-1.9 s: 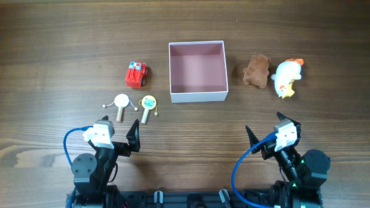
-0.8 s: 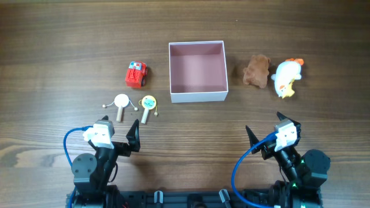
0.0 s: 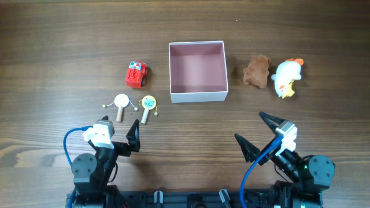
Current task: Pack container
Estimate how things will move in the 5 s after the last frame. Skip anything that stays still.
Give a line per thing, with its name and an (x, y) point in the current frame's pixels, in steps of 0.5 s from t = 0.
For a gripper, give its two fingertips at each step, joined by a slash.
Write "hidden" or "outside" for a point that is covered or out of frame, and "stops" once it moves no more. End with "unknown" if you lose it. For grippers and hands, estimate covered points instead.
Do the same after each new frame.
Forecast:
brown plush bear: (257, 71) (257, 71) (257, 71) (257, 71) (257, 71) (256, 65) (208, 49) (191, 54) (185, 66) stops
robot's right gripper: (237, 133)/(259, 113) (250, 105)/(272, 94) (255, 57)/(281, 61) (245, 51)/(271, 56) (249, 70)/(264, 75) (252, 69)/(260, 71) (199, 47)/(208, 45) (182, 66)/(190, 65) (175, 53)/(196, 47) (267, 34)/(297, 38) (274, 69)/(291, 75)

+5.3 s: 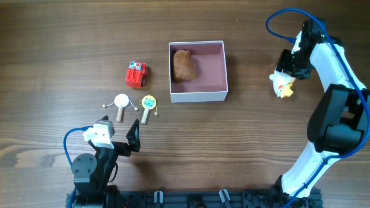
white plush duck: (286, 77) (261, 61) (236, 46) (211, 30) (208, 57) (204, 64) stops
robot's left gripper: (108, 117)/(137, 120) (108, 117)/(137, 120) (108, 117)/(137, 120) (108, 117)/(137, 120) (108, 117)/(137, 120) (108, 117)/(137, 120) (108, 117)/(137, 120) (115, 120)/(141, 124) (105, 104)/(132, 97) (113, 84)/(139, 77) (117, 71)/(142, 75)
robot's right gripper: (277, 69)/(289, 74) (284, 81)/(295, 85) (263, 65)/(266, 66) (209, 36)/(212, 35) (205, 64)/(210, 62) (200, 47)/(226, 39) (302, 37)/(331, 50) (294, 56)/(317, 72) (294, 54)/(316, 70) (296, 47)/(319, 63) (298, 43)/(320, 59)

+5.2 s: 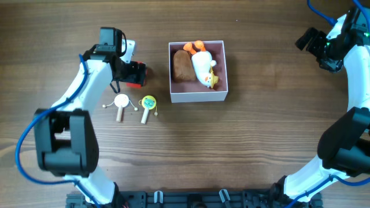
red toy truck: (136, 75) (136, 75) (139, 75) (140, 75) hidden hidden hidden hidden (209, 90) stops
robot's left gripper: (119, 72)/(143, 76) (126, 76)/(145, 80) (132, 79)/(150, 85) (133, 80)/(147, 84) (159, 44)/(175, 55) (197, 68)/(204, 84) (205, 65)/(209, 93) (196, 47)/(211, 74) (137, 83)/(164, 88) (115, 111)/(137, 104) (113, 115)/(125, 112)

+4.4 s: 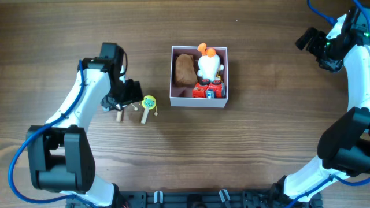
white rattle drum: (121, 106) (121, 106) (121, 106) (122, 96) (171, 67) hidden (196, 86) stops
yellow rattle drum: (148, 107) (148, 107) (148, 107) (148, 107) (148, 107) (148, 107) (148, 107) (148, 107) (148, 107) (145, 107) (152, 75)
robot's left gripper: (117, 108)/(140, 101) (112, 115)/(127, 112) (119, 115)/(125, 115) (123, 114)/(124, 114) (166, 67)/(167, 68) (186, 79)/(194, 88) (164, 64)/(188, 81) (135, 100)/(158, 100) (135, 112)/(151, 112) (143, 115)/(144, 115) (147, 91)/(148, 92)

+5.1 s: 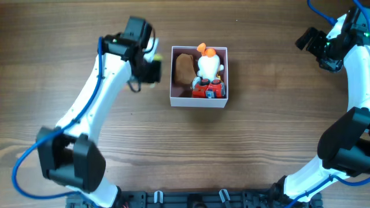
yellow rattle drum: (154, 66) (197, 69) (193, 84) stops
robot's left gripper: (156, 75)/(157, 75) (192, 76)/(193, 77) (185, 65)/(206, 81) (205, 26)/(210, 29) (203, 34)/(206, 35) (210, 53)/(210, 53) (210, 68)/(210, 68) (211, 63)/(211, 63) (211, 56)/(211, 56) (203, 60)/(206, 61) (199, 56)/(210, 57)

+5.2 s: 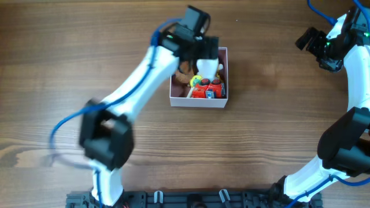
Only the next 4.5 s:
robot's left gripper: (188, 44)/(215, 45) (97, 43)/(130, 34) (51, 56)/(83, 40) stops
robot's right gripper: (298, 43)/(320, 58) (298, 43)/(320, 58) (298, 43)/(320, 58) (281, 27)/(308, 39) (270, 30)/(305, 33) (287, 63)/(323, 70) (277, 96)/(305, 104) (273, 107)/(298, 115) stops

